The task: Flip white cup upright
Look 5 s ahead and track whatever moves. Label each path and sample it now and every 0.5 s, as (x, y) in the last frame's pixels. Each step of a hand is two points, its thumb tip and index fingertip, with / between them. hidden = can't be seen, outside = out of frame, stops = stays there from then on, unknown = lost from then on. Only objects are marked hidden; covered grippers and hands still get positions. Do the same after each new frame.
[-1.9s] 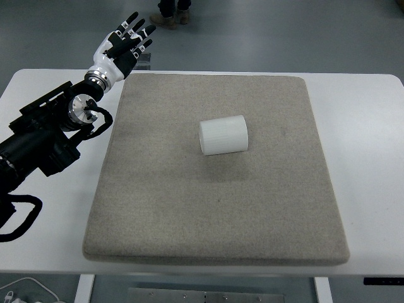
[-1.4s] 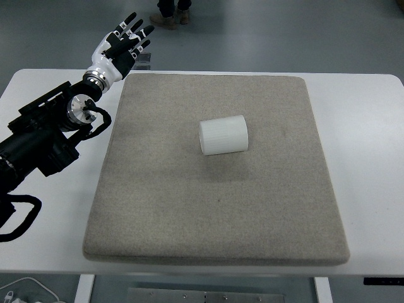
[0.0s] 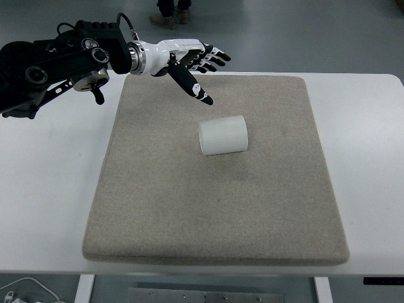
white cup: (223, 135) (223, 135) (223, 135) (224, 135) (223, 136) (222, 136) (223, 117) (226, 97) (220, 84) (192, 69) (172, 81)
black and white robot hand: (211, 104)/(230, 59) (218, 126)/(239, 86) (227, 142)/(249, 104) (233, 148)/(254, 111) (230, 153)/(250, 118) (227, 154)/(247, 122) (229, 132)/(245, 99) (233, 110)/(246, 73) (225, 96)/(234, 55) (196, 81)/(196, 34) (177, 91)/(172, 49)

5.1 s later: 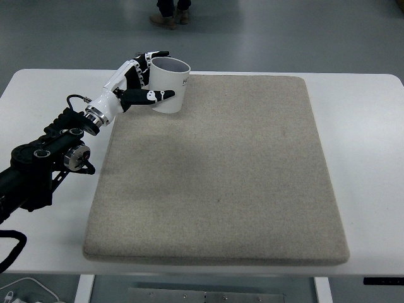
white cup: (169, 85) (180, 91) (180, 96) (179, 102) (178, 106) (176, 109) (174, 112) stops
black and white robot hand: (174, 93)/(169, 53) (186, 100)/(180, 60) (186, 105)/(180, 66) (186, 110)/(180, 72) (187, 112)/(181, 72) (189, 109)/(181, 65) (191, 106)/(181, 59) (189, 84)/(175, 40) (176, 51)/(155, 20) (164, 20)/(136, 0) (156, 28)/(134, 16)

